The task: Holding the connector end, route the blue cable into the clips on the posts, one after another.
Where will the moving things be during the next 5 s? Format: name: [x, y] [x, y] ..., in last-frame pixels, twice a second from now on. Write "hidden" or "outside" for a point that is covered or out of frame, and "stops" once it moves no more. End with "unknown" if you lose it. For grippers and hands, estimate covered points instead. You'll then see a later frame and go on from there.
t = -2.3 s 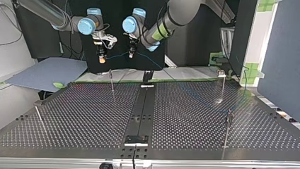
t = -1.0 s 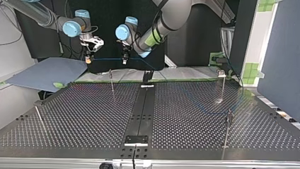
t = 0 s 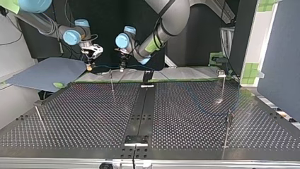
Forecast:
blue cable: [179, 85] [179, 86] [178, 87] [178, 88] [177, 91] [176, 93] [176, 93] [176, 93] [176, 95] stops
robot's left gripper: [122, 71] [122, 72] [123, 72] [123, 76] [124, 79] [127, 82] [125, 82] [124, 81] [123, 81] [126, 83] [128, 85]
robot's right gripper: [91, 67] [90, 71] [87, 73] [85, 73] [86, 75] [83, 81] [82, 80] [84, 81] [85, 82] [85, 82] [83, 83]

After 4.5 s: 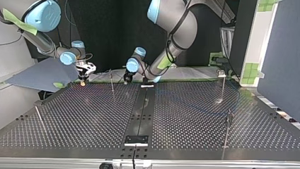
blue cable: [176, 95] [176, 97] [176, 96] [176, 95] [177, 94] [177, 92] [178, 89] [179, 86] stops
robot's left gripper: [126, 83] [128, 85] [127, 84] [128, 85] [125, 83] [126, 81] [116, 70] [117, 64] [114, 68] [112, 69] [112, 69]

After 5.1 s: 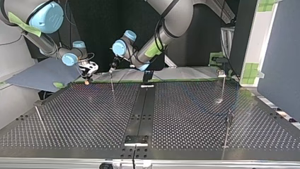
blue cable: [179, 85] [179, 85] [179, 85] [179, 85] [179, 86] [178, 87] [178, 87] [178, 87] [176, 88] [175, 89] [171, 90]
robot's left gripper: [112, 69] [111, 65] [108, 66] [110, 71] [115, 70] [121, 67] [126, 62] [132, 56] [139, 49] [148, 39] [150, 37]
robot's right gripper: [89, 81] [88, 81] [88, 81] [88, 81] [88, 81] [88, 81] [88, 81] [88, 80] [83, 80] [78, 81] [73, 90]

